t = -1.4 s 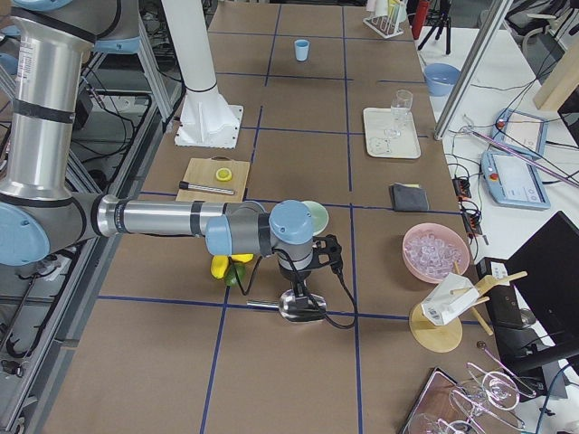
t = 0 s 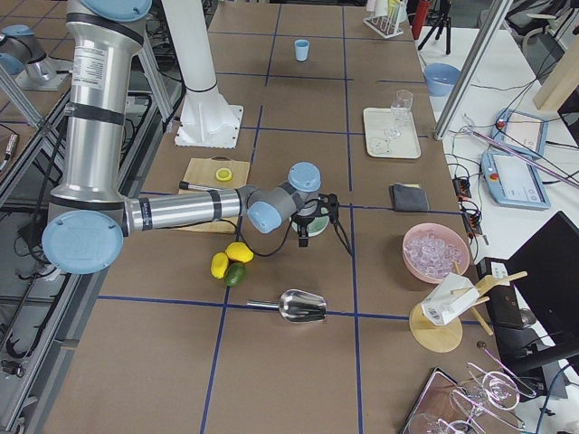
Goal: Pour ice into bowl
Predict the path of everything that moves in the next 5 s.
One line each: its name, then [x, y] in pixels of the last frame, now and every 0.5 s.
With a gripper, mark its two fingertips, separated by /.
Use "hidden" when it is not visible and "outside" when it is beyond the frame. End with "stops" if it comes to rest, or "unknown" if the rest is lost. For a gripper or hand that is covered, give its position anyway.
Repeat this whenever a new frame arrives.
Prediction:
pale green bowl: [311, 219] [311, 219] [311, 217] [310, 190] [309, 163] [309, 144] [308, 125] [308, 112] stops
robot's right gripper: [304, 216]/[304, 239] [305, 221]/[305, 242] [305, 227]/[305, 239] [306, 219]/[306, 220] [305, 176]/[305, 178] [297, 136]/[297, 138] [298, 124]/[298, 125] [303, 122]/[303, 123] [303, 119]/[302, 120] [305, 116]/[302, 120] [320, 106]/[309, 123]

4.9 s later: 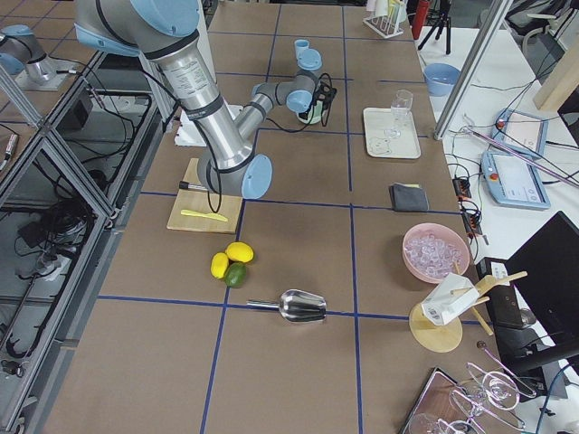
robot's left gripper: outside [327, 11]/[324, 16] [310, 19]/[308, 23] [302, 24]/[302, 30] [296, 31]/[297, 38] [291, 38]/[292, 46] [286, 46]/[287, 54] [289, 44]/[291, 53] [293, 45]/[294, 54] [297, 44]/[299, 53] [299, 43]/[301, 52]
robot's right gripper: [314, 106]/[306, 119] [324, 132]/[314, 151] [321, 176]/[315, 199] [318, 186]/[313, 210] stops

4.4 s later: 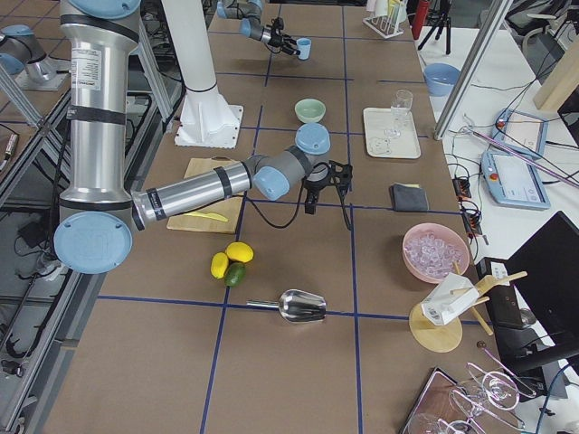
light blue cup: [303, 49] [304, 49] [305, 49] [307, 48] [309, 46] [311, 46] [314, 51] [317, 56] [314, 64] [310, 72] [309, 78]
robot's left gripper: [297, 43]/[298, 52] [298, 44]/[300, 53] [303, 44]/[305, 53] [307, 41]/[310, 51] [309, 42]/[311, 50] [314, 38]/[316, 45] [319, 41]/[319, 48] [323, 50]/[321, 59] [322, 57]/[319, 68] [317, 66]/[313, 79] [316, 74]/[311, 87]

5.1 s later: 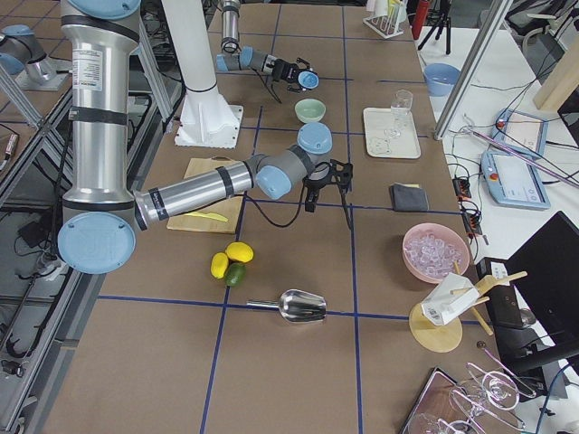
light blue cup: [308, 80] [309, 82] [309, 85] [310, 86] [312, 85] [313, 83] [315, 78] [316, 65] [315, 56] [314, 46] [313, 39]
robot's left gripper: [316, 74]/[311, 88] [316, 76]/[311, 88] [316, 82]/[310, 92] [317, 82]/[313, 90] [318, 84]/[315, 89] [319, 83]/[315, 88] [323, 75]/[318, 86] [323, 59]/[319, 72] [323, 44]/[320, 55] [320, 39]/[317, 48] [318, 35]/[315, 45]

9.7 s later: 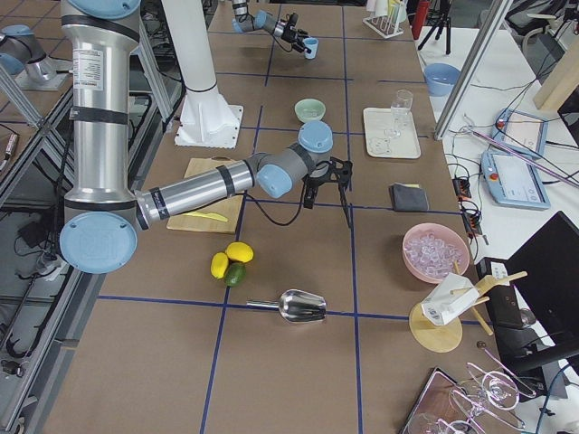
pale green bowl: [310, 111] [310, 111] [310, 111] [310, 111] [310, 111] [310, 111] [310, 111] [310, 111] [310, 111] [313, 119] [316, 132]
robot's left gripper: [312, 42]/[309, 51] [306, 41]/[301, 50] [299, 40]/[293, 49] [295, 35]/[286, 44] [308, 23]/[300, 32] [319, 19]/[312, 26] [325, 16]/[320, 23] stops
robot's right gripper: [316, 180]/[310, 204] [316, 179]/[310, 203] [316, 178]/[310, 202] [315, 167]/[308, 191] [309, 143]/[303, 164] [299, 118]/[292, 136] [305, 109]/[296, 124] [308, 112]/[299, 127] [308, 115]/[300, 128] [306, 119]/[303, 123] [309, 120]/[309, 120]

